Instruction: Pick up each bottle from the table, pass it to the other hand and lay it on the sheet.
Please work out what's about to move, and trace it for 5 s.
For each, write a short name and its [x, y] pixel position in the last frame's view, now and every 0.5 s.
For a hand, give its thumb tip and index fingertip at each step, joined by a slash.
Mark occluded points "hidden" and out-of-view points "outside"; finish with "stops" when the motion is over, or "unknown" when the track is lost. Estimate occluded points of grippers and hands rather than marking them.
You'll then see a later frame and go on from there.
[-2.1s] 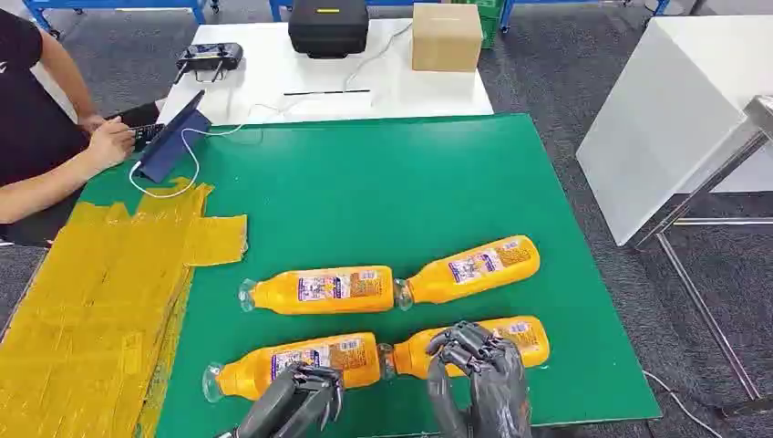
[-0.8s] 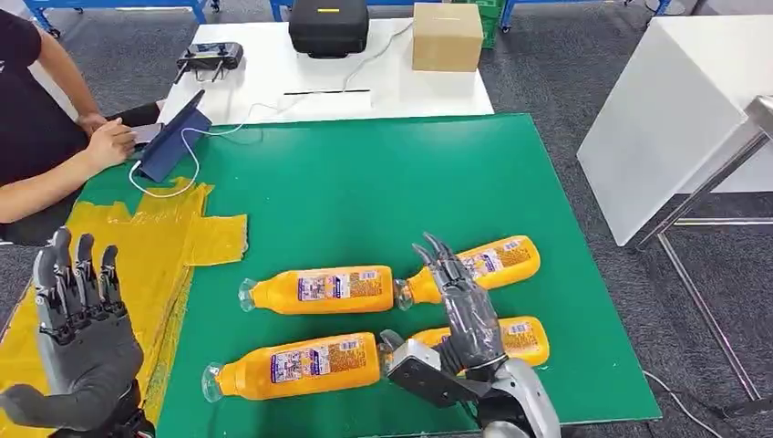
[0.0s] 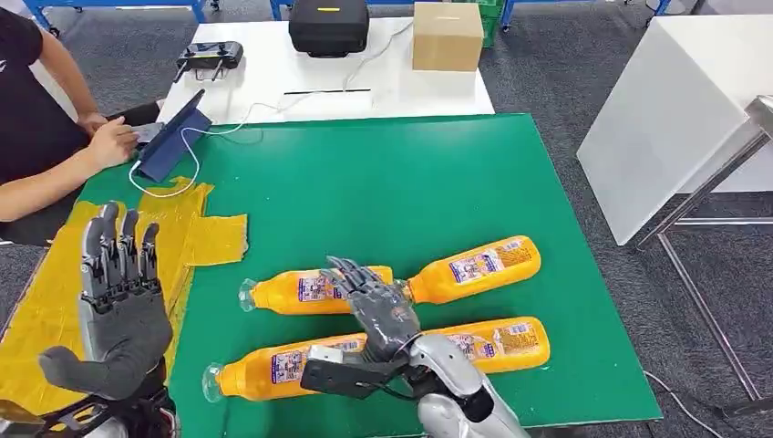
orange detergent bottle: [296, 367] [296, 367] [295, 374] [292, 370] [289, 358] [289, 343] [295, 332] [301, 322] [275, 317] [230, 324] [199, 342]
left robot hand: [44, 358]/[111, 205] [59, 347]/[130, 198] [65, 338]/[138, 196] [75, 318]/[149, 183] [50, 310]/[84, 191] [45, 316]/[39, 211] [102, 334]/[100, 231] [159, 352]/[161, 250] [173, 361]/[179, 253] [186, 362]/[191, 255] [221, 370]/[227, 269]
right robot hand: [316, 358]/[329, 258] [302, 379]/[312, 286] [316, 401]/[318, 322] [314, 398]/[318, 334] [314, 388]/[318, 329] [321, 381]/[321, 319] [333, 384]/[329, 310] [344, 387]/[337, 301] [329, 377]/[315, 295] [301, 375]/[275, 295] [283, 387]/[247, 306]

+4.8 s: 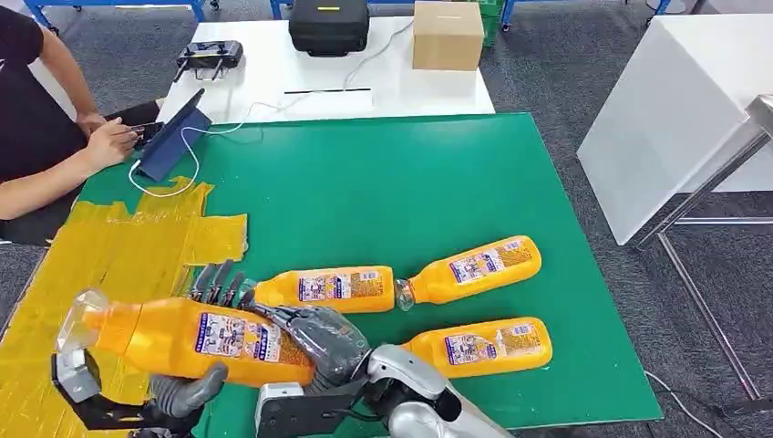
orange detergent bottle: [199, 341] [198, 342] [197, 344] [161, 284] [173, 275] [153, 289] [150, 296] [156, 300] [158, 302] [150, 295] [117, 278]
left robot hand: [221, 369]/[230, 261] [222, 371]/[223, 281] [222, 373]/[217, 301] [213, 299]/[140, 255] [203, 294]/[167, 249] [196, 297]/[160, 260] [210, 290]/[180, 252] [226, 275]/[213, 231] [221, 264]/[235, 212] [212, 260]/[249, 197] [194, 252]/[238, 190]
right robot hand: [284, 386]/[248, 305] [282, 388]/[246, 307] [280, 391]/[245, 310] [316, 355]/[335, 242] [360, 327]/[380, 231] [360, 309]/[383, 230] [343, 302]/[370, 232] [326, 306]/[354, 240] [332, 315]/[353, 254] [342, 319]/[358, 268] [347, 319]/[363, 272]
human hand on the right: [121, 119]/[138, 132] [121, 119]/[136, 132] [121, 119]/[135, 132] [121, 120]/[135, 133] [121, 119]/[134, 132] [118, 118]/[137, 133] [118, 119]/[140, 133] [105, 141]/[123, 152] [99, 219]/[100, 239] [111, 281]/[102, 316] [104, 252]/[98, 286]

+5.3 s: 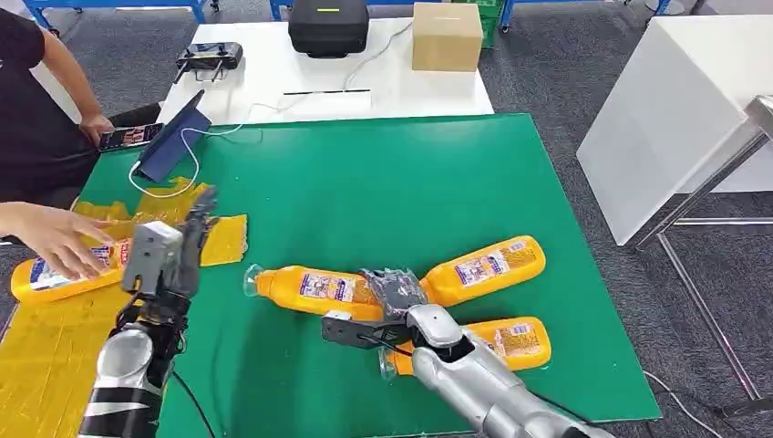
orange detergent bottle: [91, 265] [123, 186] [159, 136] [199, 104] [211, 101] stops
orange detergent bottle: [324, 293] [324, 247] [296, 252] [249, 290] [226, 310] [219, 313] [183, 302] [126, 282] [115, 310] [125, 331] [141, 341]
left robot hand: [173, 248]/[214, 188] [137, 272]/[171, 227] [159, 300]/[180, 247] [219, 329]/[223, 253] [209, 329]/[219, 247] [202, 325]/[207, 260] [190, 310]/[179, 260] [171, 286]/[139, 244] [167, 315]/[135, 274] [170, 340]/[148, 292] [176, 352]/[167, 295]
right robot hand: [350, 319]/[366, 271] [363, 301]/[372, 239] [351, 311]/[349, 240] [322, 338]/[308, 264] [306, 352]/[286, 279] [301, 353]/[280, 282] [306, 353]/[301, 268] [316, 353]/[338, 243] [358, 359]/[386, 249] [404, 361]/[432, 257] [448, 361]/[476, 263]
human hand on the right: [111, 225]/[106, 261] [101, 140]/[119, 175] [126, 94]/[150, 116] [174, 73]/[193, 75] [184, 71]/[202, 69] [184, 70]/[203, 67] [155, 88]/[173, 89] [106, 123]/[121, 129] [101, 132]/[113, 140] [107, 135]/[118, 143] [114, 138]/[124, 146]

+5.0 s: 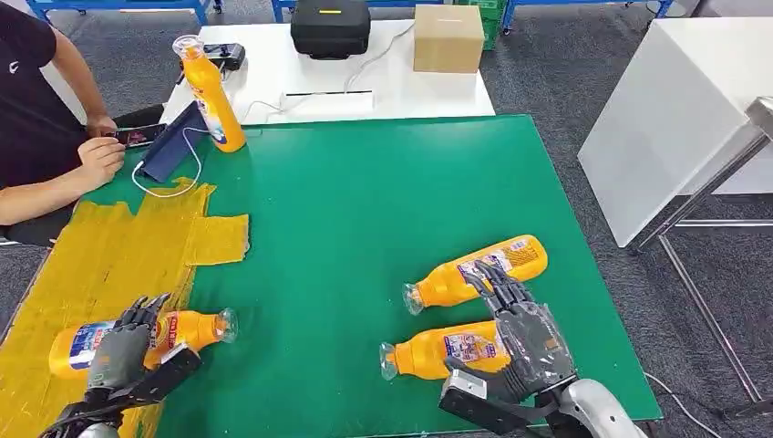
orange detergent bottle: [141, 341] [144, 340] [147, 339] [130, 314] [109, 282] [87, 250] [89, 242] [101, 213] [155, 124] [194, 124] [190, 116]
orange detergent bottle: [469, 347] [469, 347] [469, 347] [470, 346] [471, 344] [472, 342] [433, 314] [385, 288] [302, 277] [240, 302] [221, 327]
left robot hand: [176, 352]/[167, 295] [143, 327]/[143, 263] [109, 301]/[118, 230] [108, 288]/[124, 215] [114, 277]/[137, 204] [121, 266]/[150, 194] [159, 322]/[179, 230] [203, 367]/[209, 259] [255, 369]/[238, 262] [256, 363]/[239, 265] [255, 360]/[245, 260]
right robot hand: [448, 361]/[476, 263] [460, 374]/[481, 289] [471, 387]/[487, 316] [479, 385]/[491, 321] [486, 379]/[494, 320] [493, 374]/[498, 318] [455, 360]/[467, 301] [412, 343]/[425, 281] [348, 325]/[344, 259] [306, 342]/[288, 276] [282, 360]/[266, 301]
human hand on the right: [114, 138]/[124, 146] [104, 184]/[110, 195] [94, 230]/[95, 244] [83, 240]/[77, 259] [72, 240]/[58, 265] [60, 241]/[40, 271] [88, 223]/[83, 248] [112, 188]/[123, 208] [129, 106]/[156, 121] [169, 110]/[192, 116] [169, 104]/[192, 108]

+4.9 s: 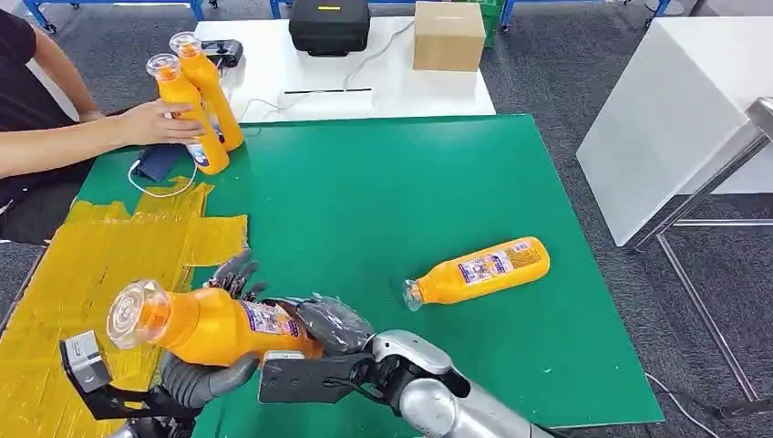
orange detergent bottle: [221, 327] [221, 329] [230, 330] [173, 306] [142, 330] [154, 318] [161, 314] [158, 311] [149, 291] [136, 243] [123, 196]
left robot hand: [255, 359]/[248, 253] [256, 361]/[236, 290] [262, 363]/[239, 289] [205, 328]/[172, 273] [195, 340]/[173, 293] [205, 325]/[193, 270] [179, 305]/[191, 244] [116, 284]/[161, 223] [112, 279]/[161, 218] [107, 273]/[164, 208] [103, 268]/[167, 199]
right robot hand: [283, 359]/[266, 300] [281, 362]/[268, 304] [290, 365]/[277, 289] [387, 313]/[424, 227] [428, 285]/[463, 211] [478, 290]/[504, 229] [514, 304]/[545, 250] [521, 291]/[565, 241] [515, 282]/[555, 233] [507, 284]/[532, 234] [500, 287]/[510, 235]
human hand on the right: [169, 104]/[192, 108] [169, 104]/[192, 108] [99, 85]/[114, 92] [115, 154]/[135, 161] [105, 179]/[126, 175] [112, 179]/[129, 179] [115, 215]/[117, 234] [111, 277]/[91, 322] [105, 264]/[92, 308] [103, 222]/[106, 255] [100, 180]/[120, 202]

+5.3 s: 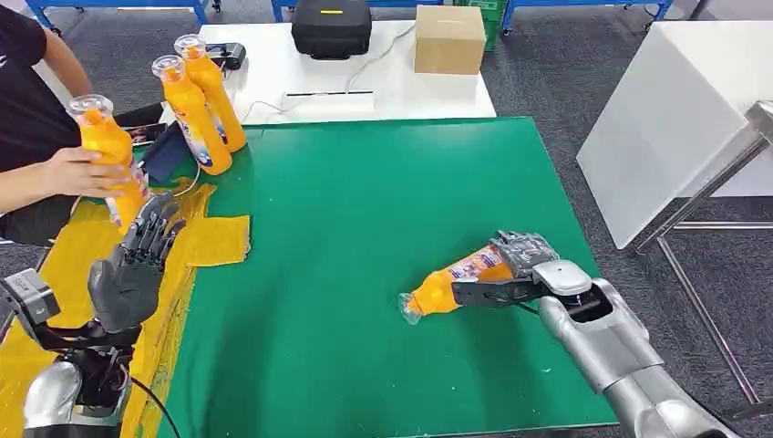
orange detergent bottle: [115, 167] [165, 154] [183, 148] [180, 148] [174, 149] stops
orange detergent bottle: [469, 277] [483, 291] [489, 301] [486, 305] [459, 288] [410, 267] [333, 254] [291, 260] [240, 297] [197, 333] [193, 339]
left robot hand: [100, 265]/[169, 194] [109, 256]/[179, 188] [112, 254]/[184, 188] [112, 255]/[185, 189] [107, 261]/[178, 197] [95, 283]/[162, 217] [161, 325]/[201, 240] [221, 352]/[221, 253] [240, 362]/[228, 247] [236, 368]/[236, 248] [234, 374]/[242, 261]
right robot hand: [495, 288]/[496, 236] [514, 304]/[518, 255] [521, 315]/[524, 266] [516, 319]/[520, 270] [489, 311]/[497, 267] [444, 304]/[456, 259] [366, 313]/[383, 250] [331, 323]/[344, 251] [301, 338]/[303, 273] [276, 351]/[268, 294] [273, 355]/[265, 296]
human hand on the right: [99, 155]/[128, 171] [153, 143]/[179, 154] [162, 131]/[186, 150] [101, 88]/[104, 103] [23, 23]/[11, 8] [21, 19]/[7, 3] [23, 15]/[9, 2] stops

